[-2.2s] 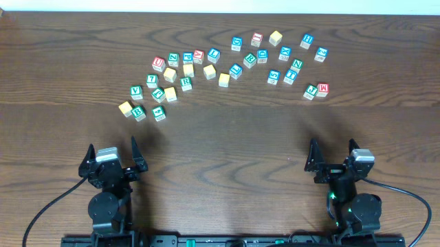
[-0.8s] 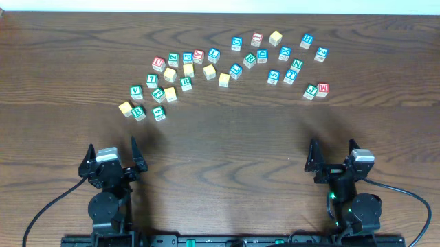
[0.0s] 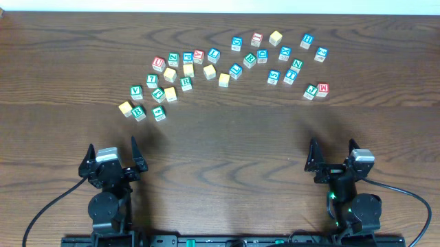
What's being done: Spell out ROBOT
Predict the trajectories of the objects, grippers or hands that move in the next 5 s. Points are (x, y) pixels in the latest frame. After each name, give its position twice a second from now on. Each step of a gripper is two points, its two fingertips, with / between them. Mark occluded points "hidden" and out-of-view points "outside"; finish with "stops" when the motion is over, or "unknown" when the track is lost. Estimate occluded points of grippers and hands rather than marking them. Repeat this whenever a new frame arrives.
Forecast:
robot's left gripper: (102, 143)/(140, 137) (102, 143)/(140, 137) (107, 143)/(143, 137) (120, 110)/(157, 112) (131, 65)/(168, 70) (142, 64)/(176, 68) (142, 65)/(176, 69) (152, 60)/(188, 60) (166, 63)/(195, 56) (181, 70)/(202, 63) (180, 73)/(199, 66)
robot's right gripper: (315, 139)/(350, 141) (315, 139)/(350, 141) (315, 139)/(350, 141) (315, 139)/(350, 141) (316, 139)/(351, 141) (313, 139)/(346, 139) (305, 96)/(341, 92) (292, 59)/(327, 56) (285, 56)/(317, 54) (285, 59)/(317, 57) (285, 61)/(318, 59)

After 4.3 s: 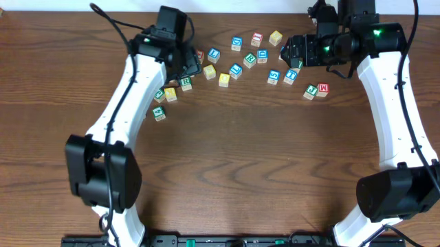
green R block: (186, 84) (186, 84) (186, 84) hidden hidden hidden (184, 86) (191, 93) (201, 103) (211, 112) (214, 114)
robot's left gripper: (178, 67)/(200, 59) (180, 74)/(200, 68) (181, 70)/(196, 66) (181, 74)/(196, 69) (183, 75)/(195, 71) (186, 74)/(193, 71) (183, 76)/(190, 74) (190, 96)/(197, 95) (201, 104)/(208, 104) (214, 103)/(221, 104) (216, 105)/(223, 105)

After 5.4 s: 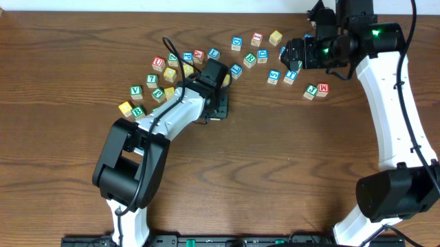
yellow O block: (188, 70) (188, 70) (188, 70) (188, 70) (188, 70) (188, 70) hidden hidden hidden hidden (226, 89)
robot's left gripper: (217, 102)/(224, 103) (217, 101)/(227, 101) (215, 96)/(226, 97) (197, 41)/(210, 40) (188, 39)/(201, 39) (186, 52)/(202, 50) (186, 61)/(201, 58) (188, 62)/(198, 60) (189, 63)/(197, 61) (189, 55)/(197, 53) (219, 76)/(227, 76)
robot's right gripper: (284, 58)/(317, 56) (284, 58)/(317, 56) (284, 58)/(317, 56) (284, 58)/(317, 56) (283, 60)/(315, 58) (282, 60)/(315, 58) (283, 61)/(315, 60) (283, 62)/(315, 60) (283, 62)/(315, 60) (284, 62)/(314, 60) (302, 55)/(335, 59)

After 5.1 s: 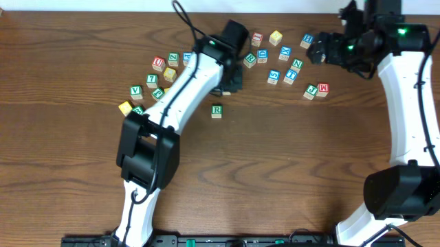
yellow O block: (226, 89) hidden hidden hidden hidden (225, 112) stops
robot's left gripper: (226, 79)/(234, 79) (233, 99)/(241, 100) (230, 103)/(238, 103) (228, 103)/(236, 103) (226, 105)/(236, 104) (227, 102)/(237, 101) (214, 86)/(224, 84) (138, 69)/(151, 62) (132, 96)/(143, 88) (134, 105)/(145, 98) (137, 109)/(148, 102)
robot's right gripper: (310, 53)/(343, 59) (328, 53)/(361, 64) stops

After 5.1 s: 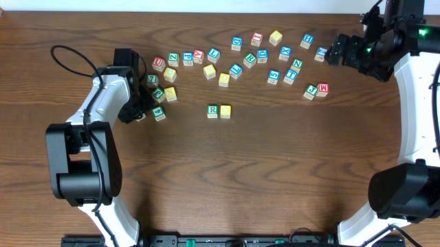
green B block: (138, 113) hidden hidden hidden hidden hidden hidden hidden hidden hidden (234, 109)
robot's left gripper: (137, 109)/(148, 102) (140, 112)/(148, 107) (140, 110)/(147, 106) (160, 80)/(169, 77) (235, 84)/(244, 84) (244, 104)/(253, 104) (239, 105)/(248, 105) (237, 106)/(246, 106) (236, 106)/(247, 106) (234, 106)/(249, 106) (236, 94)/(252, 95)

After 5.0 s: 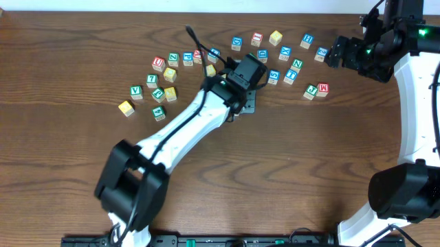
robot's left gripper: (236, 94)/(252, 95) (199, 77)/(216, 76) (149, 73)/(167, 68) (136, 74)/(158, 66) (135, 74)/(158, 66) (135, 74)/(158, 66) (135, 74)/(158, 66) (125, 77)/(147, 68) stops
robot's right gripper: (328, 59)/(361, 69) (328, 53)/(361, 63) (320, 50)/(350, 60) (320, 44)/(348, 56) (308, 38)/(340, 45) (288, 39)/(319, 42) (230, 49)/(251, 50) (222, 67)/(236, 71) (217, 67)/(231, 70) (218, 74)/(232, 77) (218, 76)/(232, 78)

